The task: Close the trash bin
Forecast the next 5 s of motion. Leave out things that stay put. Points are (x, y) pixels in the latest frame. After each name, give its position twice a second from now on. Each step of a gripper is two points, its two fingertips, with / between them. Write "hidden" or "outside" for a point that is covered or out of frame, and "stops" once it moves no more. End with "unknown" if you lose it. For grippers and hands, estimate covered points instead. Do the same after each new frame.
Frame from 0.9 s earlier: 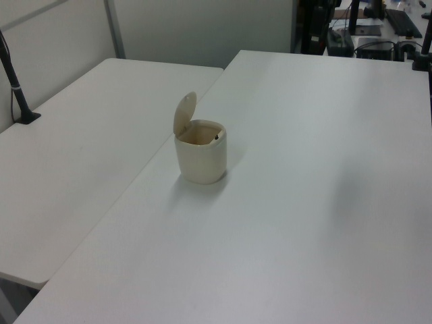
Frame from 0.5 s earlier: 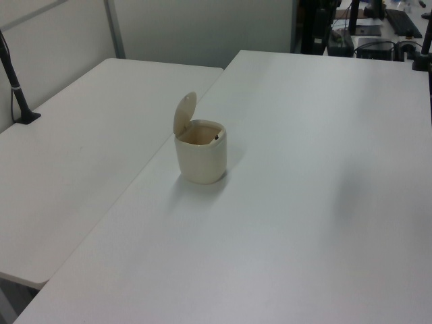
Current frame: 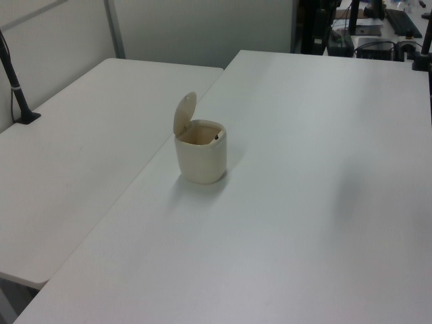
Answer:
gripper: (324, 41)/(317, 53) (324, 41)/(317, 53) (324, 41)/(317, 53) (320, 47)/(316, 59) (282, 58)/(277, 68) (237, 74)/(237, 74) (198, 72)/(198, 72) (182, 80)/(182, 80) (180, 95)/(180, 95) (185, 106)/(184, 106) (198, 117)/(198, 117)

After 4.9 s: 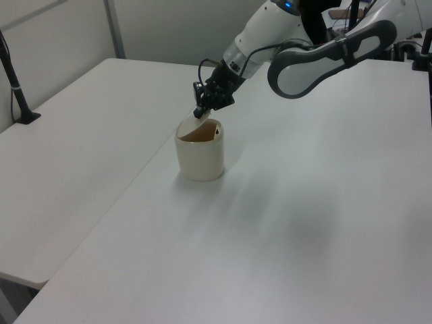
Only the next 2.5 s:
gripper: (196, 116)/(195, 116) (208, 123)/(208, 123) (212, 128)/(212, 128) (222, 117)/(217, 117) (276, 76)/(251, 80) (336, 37)/(319, 46)

